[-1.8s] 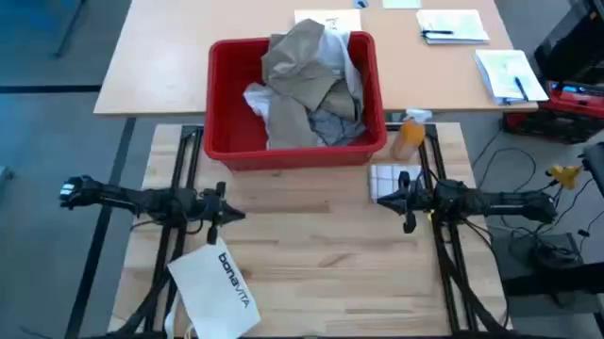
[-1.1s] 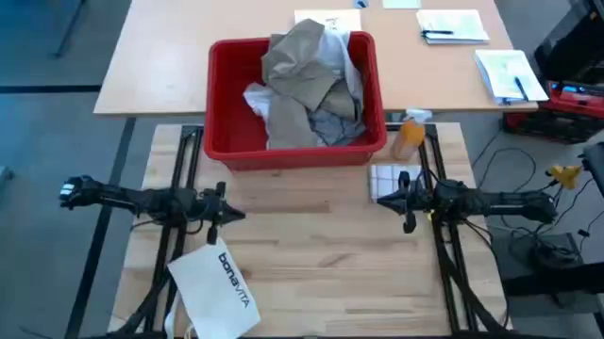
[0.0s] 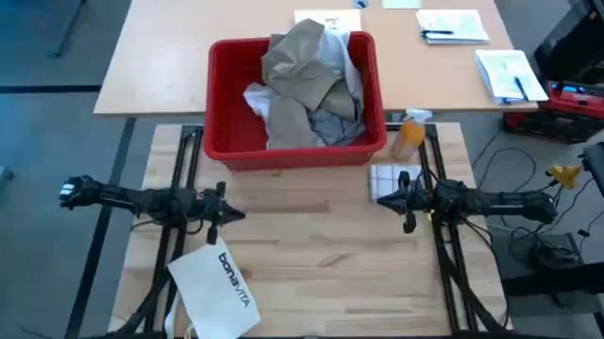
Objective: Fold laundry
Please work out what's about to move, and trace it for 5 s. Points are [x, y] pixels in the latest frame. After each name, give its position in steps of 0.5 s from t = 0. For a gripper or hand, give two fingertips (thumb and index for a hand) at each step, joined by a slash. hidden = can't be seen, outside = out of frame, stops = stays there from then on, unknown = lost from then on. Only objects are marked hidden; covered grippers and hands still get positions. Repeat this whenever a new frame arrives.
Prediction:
left gripper: [245, 215]/[245, 217] [245, 215]/[245, 217] [245, 215]/[245, 217] [245, 215]/[245, 217] [245, 215]/[245, 217] [245, 215]/[245, 217] [243, 198]/[243, 200] [225, 169]/[227, 171] [222, 161]/[223, 163] [224, 162]/[226, 163] [227, 162]/[228, 164]
right gripper: [377, 200]/[377, 202] [377, 200]/[377, 202] [377, 200]/[377, 202] [377, 200]/[377, 202] [377, 198]/[377, 200] [379, 191]/[379, 193] [382, 177]/[382, 179] [354, 142]/[353, 144] [315, 107]/[312, 115] [313, 94]/[308, 108] [318, 93]/[313, 105]

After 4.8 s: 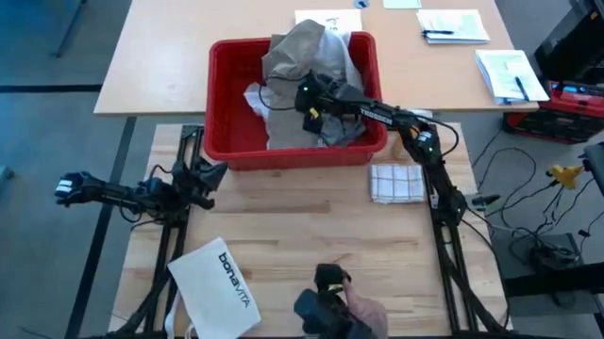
beige shorts: [302, 85] [302, 85] [302, 87] [303, 105] [305, 163] [305, 217] [301, 250] stops
left gripper: [226, 162]/[227, 164] [227, 163]/[229, 165] [227, 164]/[229, 166] [230, 168]/[231, 169] [233, 169]/[234, 171] [237, 171]/[238, 173] [247, 175]/[248, 177] [285, 190]/[285, 193] [311, 221]/[311, 224] [317, 234]/[317, 238] [309, 215]/[309, 223]
right gripper: [317, 90]/[311, 106] [319, 97]/[316, 102] [322, 79]/[320, 83] [323, 83]/[321, 87] [335, 172]/[335, 176] [343, 248]/[344, 252] [334, 266]/[335, 271] [347, 274]/[351, 282] [349, 268]/[351, 285] [351, 274]/[351, 292] [361, 258]/[360, 275]
human hand: [335, 298]/[345, 279] [338, 293]/[348, 276] [347, 315]/[357, 294] outside outside outside outside outside outside outside outside

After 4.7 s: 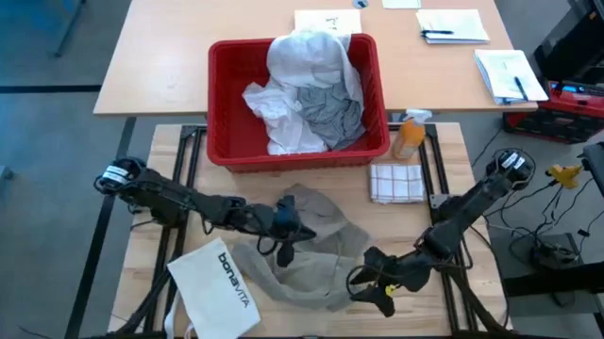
beige shorts: [304, 251] [304, 251] [304, 251] [304, 251] [301, 246] [298, 241] [295, 235] [293, 244] [295, 242] [300, 241] [302, 241]
left gripper: [316, 233]/[315, 236] [303, 204]/[304, 214] [289, 191]/[296, 207] [287, 191]/[290, 199] [277, 190]/[280, 196] [268, 188]/[270, 193] [259, 186]/[261, 190] [257, 224]/[259, 228] [240, 221]/[242, 225] [233, 225]/[235, 229] [230, 226]/[232, 230]
right gripper: [351, 281]/[351, 298] [368, 243]/[366, 259] [369, 238]/[366, 253] [367, 234]/[362, 251] [359, 229]/[355, 241] [350, 223]/[349, 231] [342, 217]/[342, 220] [320, 218]/[321, 222] [329, 219]/[330, 223] [344, 223]/[345, 227] [352, 226]/[353, 230]

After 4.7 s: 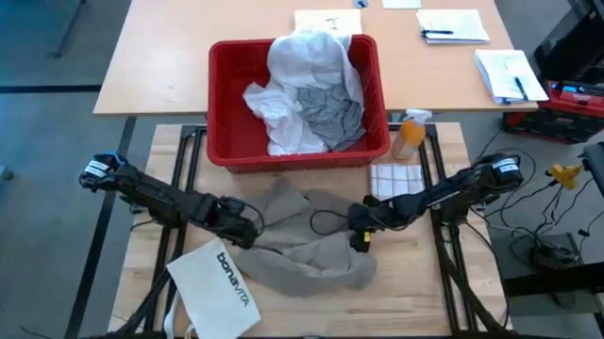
beige shorts: [301, 241] [303, 241] [305, 240] [308, 241] [312, 241] [320, 242] [324, 243] [323, 245] [322, 247] stops
left gripper: [230, 227]/[232, 231] [230, 226]/[232, 230] [229, 224]/[232, 230] [234, 221]/[237, 226] [239, 218]/[241, 221] [236, 220]/[238, 224] [238, 228]/[241, 234] [272, 211]/[275, 219] [308, 192]/[310, 203] [302, 198]/[306, 209] [297, 204]/[299, 209]
right gripper: [349, 224]/[350, 228] [353, 227]/[354, 231] [357, 231]/[358, 234] [363, 236]/[364, 239] [370, 241]/[371, 245] [380, 236]/[381, 239] [375, 224]/[373, 231] [364, 221]/[363, 229] [354, 219]/[353, 228] [359, 216]/[358, 224] [359, 210]/[358, 215]

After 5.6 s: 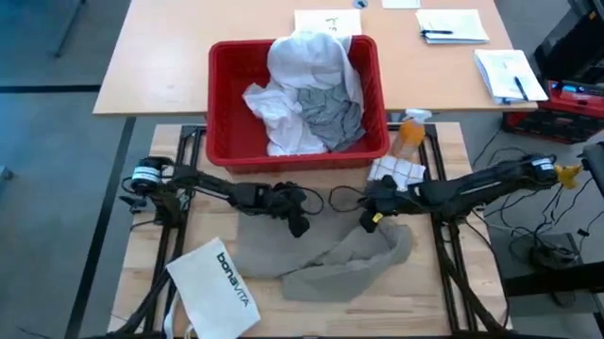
left gripper: [297, 193]/[301, 204] [309, 235]/[311, 252] [322, 260]/[324, 278] [328, 267]/[330, 282] [322, 264]/[324, 270] [318, 255]/[320, 259] [310, 252]/[312, 256] [299, 246]/[301, 250] stops
right gripper: [362, 195]/[360, 204] [374, 223]/[377, 237] [380, 244]/[386, 260] [380, 255]/[385, 266] [378, 259]/[381, 263] [375, 259]/[377, 262] [375, 251]/[377, 258] [377, 233]/[382, 251] [384, 234]/[388, 249] [391, 235]/[394, 247] [398, 236]/[400, 245]

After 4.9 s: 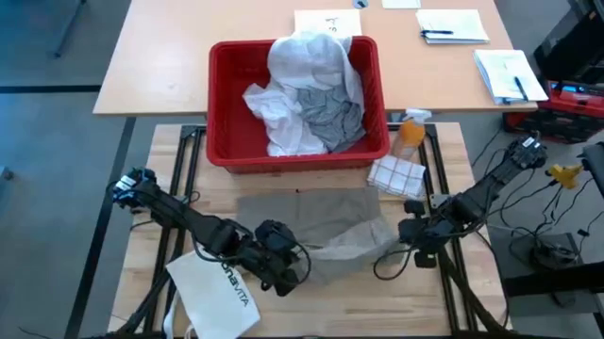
beige shorts: [312, 237] [311, 236] [308, 234] [303, 229] [299, 224] [296, 221] [294, 221] [293, 221] [293, 221] [293, 220] [293, 216]
left gripper: [297, 246]/[299, 250] [281, 246]/[283, 250] [269, 234]/[271, 237] [265, 216]/[267, 220] [262, 199]/[264, 203] [259, 186]/[262, 191] [257, 182]/[263, 190] [237, 202]/[243, 213] [227, 222]/[232, 232] [228, 218]/[231, 225] [228, 203]/[230, 207]
right gripper: [397, 235]/[399, 246] [402, 239]/[403, 243] [396, 234]/[397, 238] [384, 216]/[385, 220] [372, 198]/[372, 201] [367, 186]/[366, 193] [373, 186]/[371, 199] [372, 203]/[370, 216] [364, 214]/[362, 225] [361, 218]/[361, 226] [361, 219]/[361, 224]

